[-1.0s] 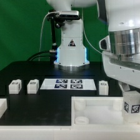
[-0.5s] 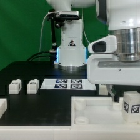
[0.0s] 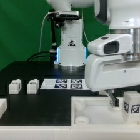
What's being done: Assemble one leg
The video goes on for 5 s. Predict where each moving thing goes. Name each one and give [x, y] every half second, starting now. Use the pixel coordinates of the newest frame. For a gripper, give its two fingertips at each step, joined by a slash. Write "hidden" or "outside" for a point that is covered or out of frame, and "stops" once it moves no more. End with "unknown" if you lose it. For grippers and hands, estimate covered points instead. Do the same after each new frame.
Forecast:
robot gripper: [117, 107]/[139, 101] [123, 104]/[139, 103] [124, 102]/[137, 107] [127, 100]/[137, 109] [127, 99]/[139, 111] [117, 101]/[139, 110] [121, 103]/[139, 103] [125, 103]/[139, 106] [127, 102]/[139, 109] [129, 102]/[138, 113] [127, 100]/[139, 118]

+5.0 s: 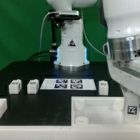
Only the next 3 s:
white table leg with markers: [132, 108] [132, 108] [132, 108] [132, 108] [131, 108] [130, 108] [128, 108]
robot gripper: [127, 100]/[139, 118] [121, 103]/[139, 114] [116, 106]/[139, 107] [123, 105]/[139, 109] [127, 104]/[136, 112] [127, 105]/[132, 113] [127, 105]/[129, 114]

